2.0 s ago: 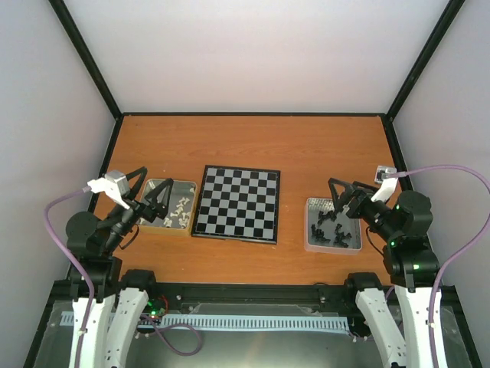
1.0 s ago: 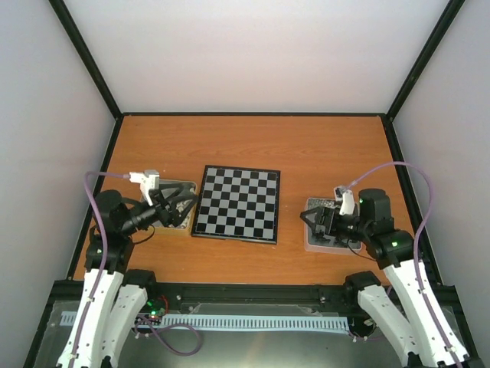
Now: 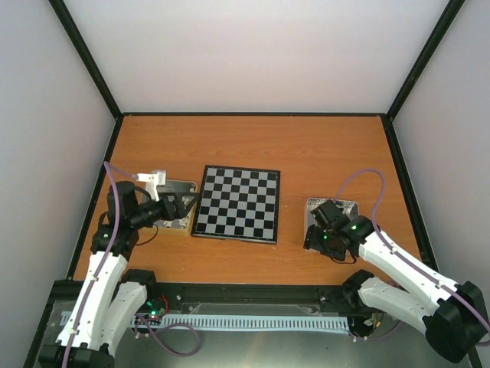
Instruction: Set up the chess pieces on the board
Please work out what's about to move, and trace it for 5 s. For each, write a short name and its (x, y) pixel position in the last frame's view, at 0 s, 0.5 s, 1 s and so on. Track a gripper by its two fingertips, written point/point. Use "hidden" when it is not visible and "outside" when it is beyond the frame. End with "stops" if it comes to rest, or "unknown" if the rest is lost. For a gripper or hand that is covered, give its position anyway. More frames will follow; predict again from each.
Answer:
chessboard: (237, 203) (237, 203) (237, 203) (237, 203) (237, 203) (237, 203) (237, 203) (245, 203) (252, 202) stops
pink tin of black pieces: (333, 225) (335, 216) (338, 200) stops
yellow tin of white pieces: (167, 207) (167, 207) (167, 207) (167, 207) (167, 207) (166, 207) (157, 206) stops
left gripper: (193, 194)/(198, 196) (191, 192)/(196, 195) (185, 190)/(189, 192) (187, 192)/(192, 195) (209, 201)/(211, 205) (216, 202)/(216, 209) (217, 202)/(217, 209) (219, 199)/(219, 206) (222, 193)/(222, 199) (174, 186)/(176, 191) (173, 191)/(175, 195)
right gripper: (305, 241)/(305, 248) (305, 232)/(303, 240) (308, 213)/(306, 221) (287, 210)/(288, 222) (278, 206)/(278, 219) (281, 209)/(279, 223) (282, 209)/(281, 224) (283, 210)/(282, 225) (284, 212)/(283, 225) (278, 206)/(278, 222) (274, 202)/(274, 217)

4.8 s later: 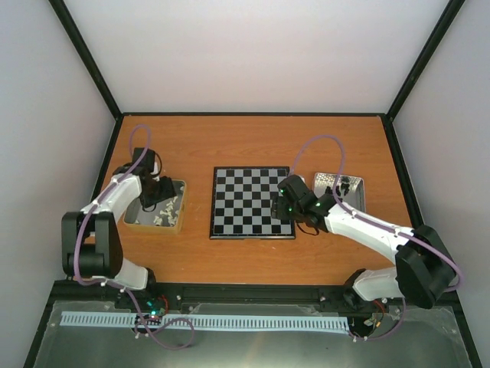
right gripper: (273, 202)/(273, 216) (277, 203)/(278, 219) (276, 202)/(277, 217) (274, 199)/(276, 214) (274, 199)/(276, 214) (275, 199)/(276, 214) (275, 199)/(276, 215) (272, 197)/(274, 213) (268, 190)/(269, 206) stops

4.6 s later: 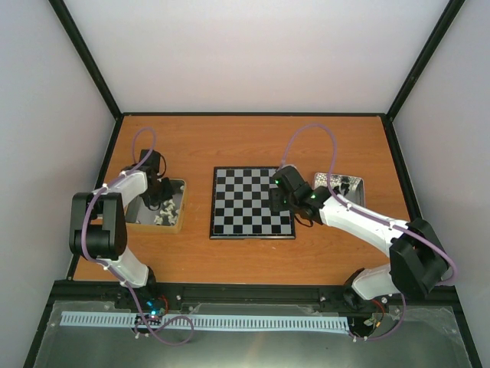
white pawn: hidden hidden hidden hidden (203, 192) (224, 197) (226, 196) (224, 196) (223, 195) (222, 195) (241, 196)
left gripper: (168, 193)/(171, 196) (168, 193)/(171, 195) (168, 192)/(171, 194) (177, 185)/(178, 188) (204, 187)/(202, 191) (225, 191)/(223, 196) (225, 190)/(223, 196) (225, 190)/(223, 196) (224, 191)/(222, 197) (223, 189)/(222, 200) (214, 188)/(211, 205)
right gripper: (269, 192)/(271, 209) (268, 192)/(270, 209) (267, 192)/(269, 209) (251, 187)/(257, 203) (237, 190)/(250, 206) (238, 200)/(248, 216) (230, 192)/(232, 201) (226, 192)/(228, 200) (225, 194)/(226, 200) (224, 196)/(225, 200) (247, 199)/(248, 203)

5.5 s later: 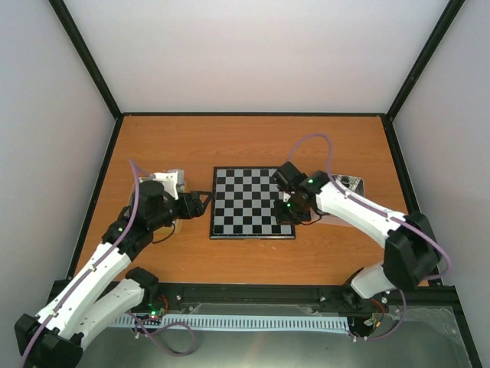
left gripper: (212, 193)/(211, 198) (214, 195)/(212, 199) (214, 196)/(212, 200) (214, 197)/(212, 201) (214, 196)/(212, 200) (208, 194)/(208, 198) (192, 190)/(191, 195) (176, 186)/(175, 192) (179, 188)/(174, 197) (179, 189)/(173, 199) (176, 194)/(171, 203)
right gripper: (279, 217)/(283, 220) (281, 214)/(286, 216) (282, 216)/(287, 218) (283, 218)/(288, 219) (282, 218)/(289, 219) (282, 210)/(291, 211) (285, 209)/(290, 215) (289, 209)/(289, 219) (295, 206)/(295, 221) stops

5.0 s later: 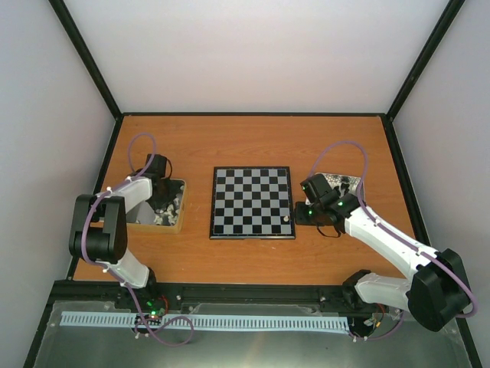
white pawn: (170, 207) (195, 196) (220, 186) (227, 190) (227, 192) (227, 192) (227, 192) (257, 197) hidden hidden hidden
left gripper: (176, 195)/(171, 203) (198, 189)/(195, 195) (220, 183)/(219, 188) (226, 190)/(226, 196) (225, 191)/(225, 197) (225, 191)/(225, 197) (226, 189)/(225, 198) (222, 184)/(228, 193) (218, 183)/(221, 188) (217, 183)/(218, 187) (210, 180)/(212, 184)
right gripper: (296, 207)/(296, 223) (273, 191)/(274, 202) (251, 175)/(253, 181) (234, 176)/(236, 180) (225, 186)/(227, 191) (224, 187)/(227, 191) (226, 187)/(227, 191) (257, 193)/(259, 198) (265, 210)/(268, 215) (267, 221)/(272, 225) (267, 220)/(272, 225)

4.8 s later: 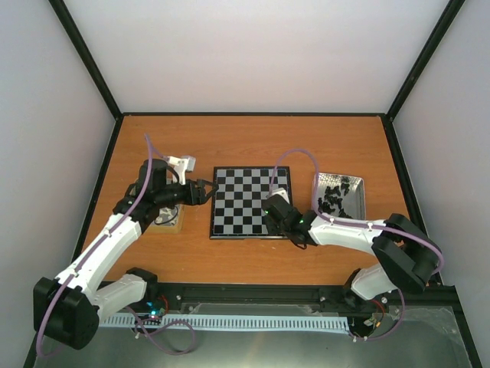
white pawn: hidden (177, 202) (177, 202) (177, 202) hidden hidden (208, 201) (209, 196) (210, 195) hidden hidden
left gripper: (217, 183)/(218, 187) (195, 173)/(197, 178) (185, 183)/(185, 190) (181, 189)/(179, 198) (181, 189)/(180, 196) (191, 192)/(191, 196) (208, 195)/(207, 200) (209, 191)/(208, 197) (209, 188)/(207, 200) (197, 177)/(199, 185) (195, 178)/(198, 182)
right gripper: (267, 222)/(273, 225) (267, 215)/(271, 224) (269, 212)/(272, 221) (270, 210)/(273, 221) (266, 207)/(269, 222) (242, 198)/(248, 216) (211, 192)/(220, 206) (209, 195)/(210, 201) (210, 195)/(211, 199) (246, 213)/(249, 216) (258, 220)/(262, 223)

